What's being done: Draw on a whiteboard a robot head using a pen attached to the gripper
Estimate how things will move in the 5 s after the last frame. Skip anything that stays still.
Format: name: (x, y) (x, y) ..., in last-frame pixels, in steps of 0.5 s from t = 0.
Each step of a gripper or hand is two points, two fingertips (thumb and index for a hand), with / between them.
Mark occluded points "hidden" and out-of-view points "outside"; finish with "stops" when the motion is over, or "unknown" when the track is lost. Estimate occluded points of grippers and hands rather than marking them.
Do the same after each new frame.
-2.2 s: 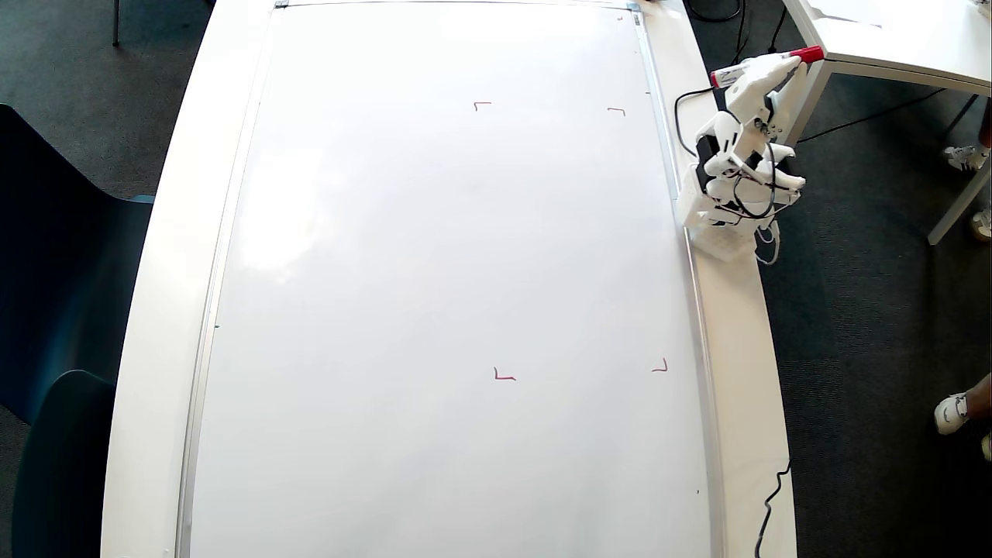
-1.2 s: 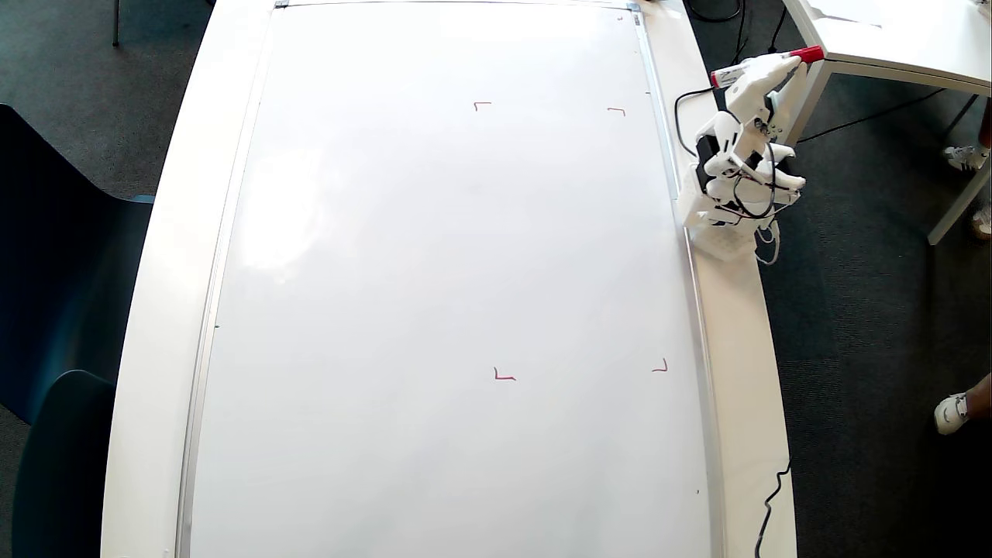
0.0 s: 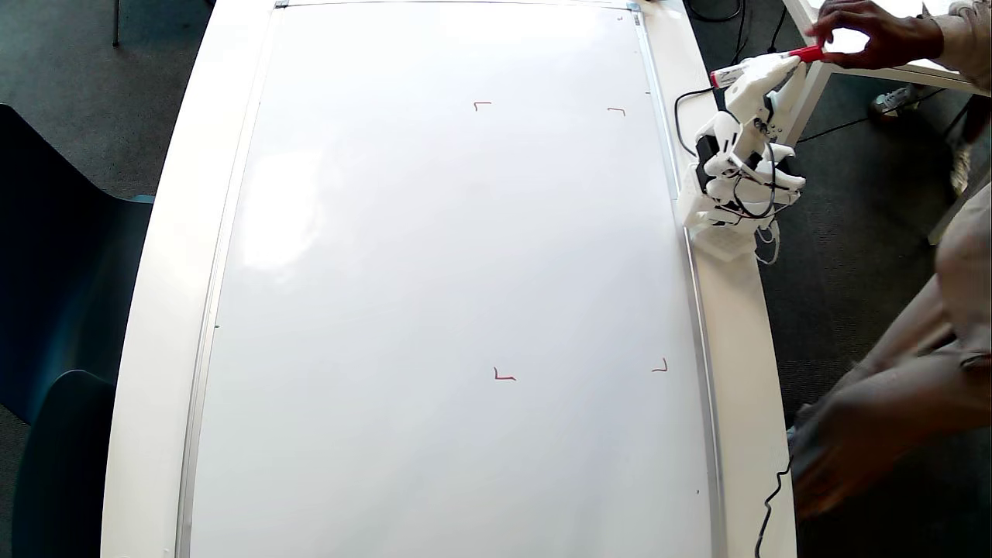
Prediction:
white marker with red end: (763, 67) (740, 45) (718, 24) (696, 3) (620, 77) (587, 171) (564, 228) (544, 256) (541, 275) (539, 284) (557, 275)
red marker cap: (808, 54) (788, 180) (769, 306) (750, 432) stops
human hand: (821, 57)/(808, 34) (859, 166)/(845, 151) (897, 275)/(883, 269) (935, 384)/(921, 386) outside outside outside outside outside outside outside
gripper: (806, 68)/(806, 68) (806, 68)/(806, 68) (809, 64)/(809, 64) outside (574, 88)/(573, 87) (567, 230)/(567, 230) (568, 283)/(568, 283) (537, 309)/(537, 309) (527, 325)/(526, 324) (533, 337)/(532, 336) (556, 324)/(555, 324)

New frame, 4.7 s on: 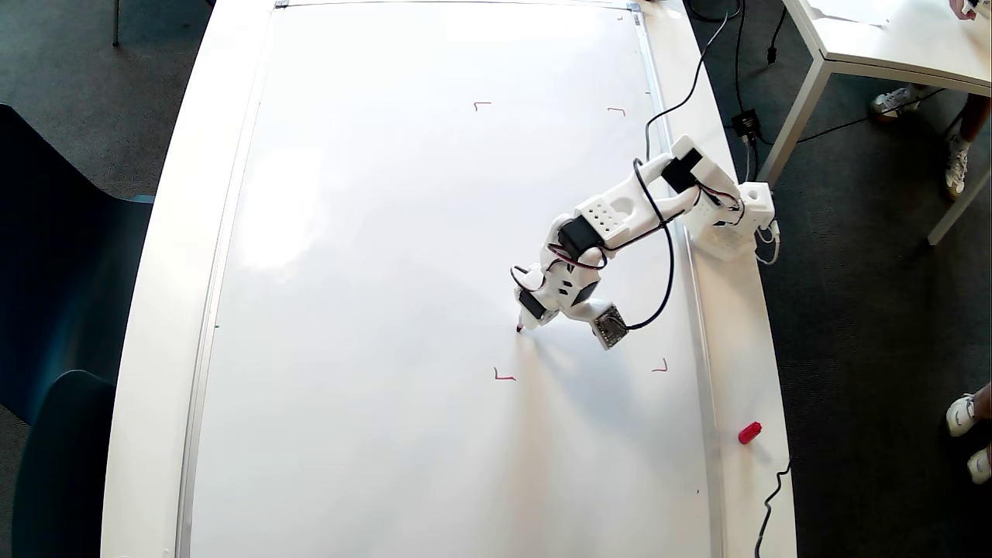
white marker with red end: (539, 285) (569, 268) (605, 261) (625, 243) (625, 222) (620, 200) (619, 220) (620, 237) (614, 223) (606, 191) (601, 162)
gripper: (534, 336)/(533, 336) (572, 315)/(571, 315) (617, 310)/(616, 309) (637, 295)/(637, 295) (634, 259)/(634, 259) (630, 238)/(630, 238) (634, 259)/(634, 259) (633, 282)/(633, 281) (633, 266)/(633, 266) (621, 228)/(621, 228) (615, 196)/(614, 195)

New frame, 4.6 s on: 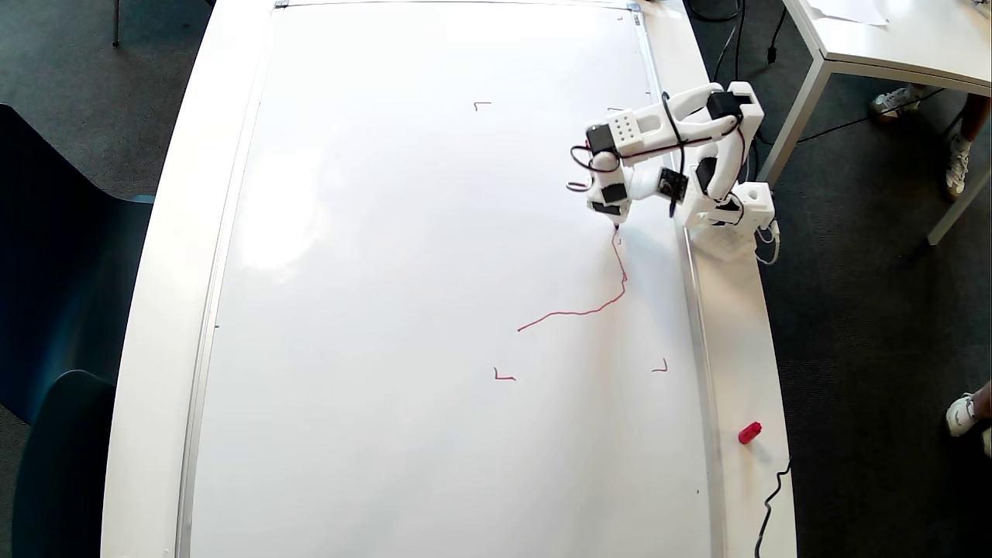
white marker with red end: (605, 184) (600, 157) (595, 129) (600, 105) (577, 105) (541, 99) (525, 126) (514, 160) (521, 220) (528, 263) (538, 259)
gripper: (621, 223)/(620, 223) (609, 190)/(608, 190) (605, 167)/(605, 167) (607, 140)/(607, 140) (580, 143)/(579, 143) (543, 141)/(543, 141) (517, 152)/(517, 152) (518, 208)/(518, 208) (533, 272)/(533, 272) (540, 316)/(540, 316) (547, 313)/(547, 313)

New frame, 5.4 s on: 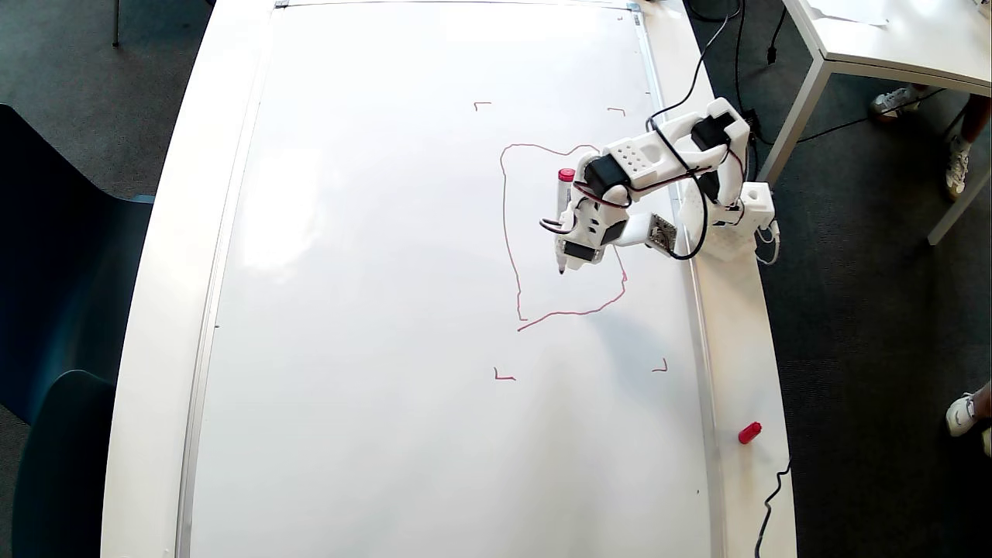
white marker with red end: (564, 220) (569, 222) (561, 239) (552, 246) (539, 243) (538, 224) (550, 206) (563, 223) (567, 219) (560, 179) (550, 139)
gripper: (577, 271)/(577, 271) (584, 270)/(583, 270) (577, 283)/(576, 283) (562, 294)/(562, 294) (549, 296)/(548, 296) (544, 266)/(544, 266) (567, 252)/(567, 251) (583, 268)/(583, 268) (588, 278)/(587, 278) (571, 207)/(570, 206) (560, 184)/(559, 184)

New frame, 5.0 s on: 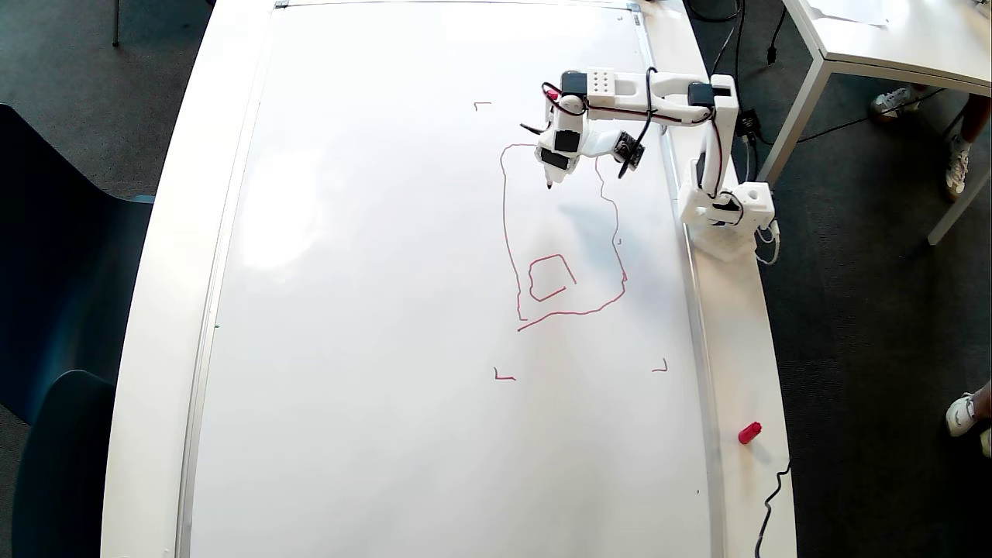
white marker with red end: (550, 139) (559, 145) (561, 150) (553, 151) (539, 146) (539, 135) (561, 136) (568, 152) (575, 143) (613, 168) (614, 179)
gripper: (560, 184)/(559, 184) (557, 189)/(557, 189) (559, 199)/(559, 198) (539, 204)/(539, 203) (531, 189)/(530, 189) (533, 179)/(532, 179) (558, 181)/(558, 181) (563, 204)/(563, 203) (560, 182)/(560, 181) (604, 219)/(604, 219) (606, 230)/(606, 229)

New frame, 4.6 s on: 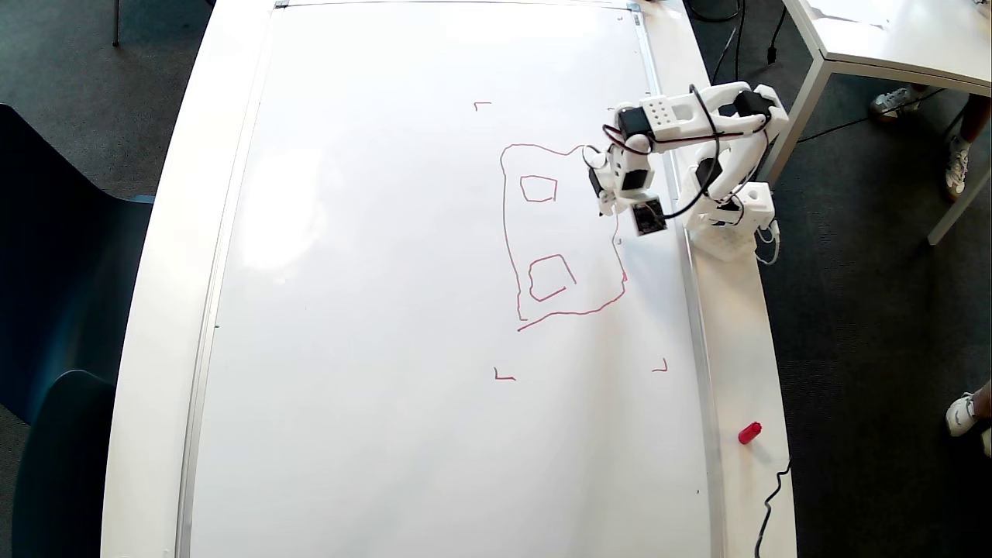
white marker with red end: (615, 172) (614, 181) (611, 189) (607, 180) (602, 172) (598, 163) (605, 162) (612, 161) (559, 171) (531, 180) (521, 186)
gripper: (605, 221)/(605, 221) (606, 230)/(605, 230) (602, 239)/(602, 239) (584, 242)/(584, 242) (576, 221)/(576, 220) (594, 209)/(594, 208) (607, 229)/(607, 228) (605, 217)/(604, 217) (553, 217)/(553, 217) (527, 230)/(526, 230) (518, 240)/(518, 240)

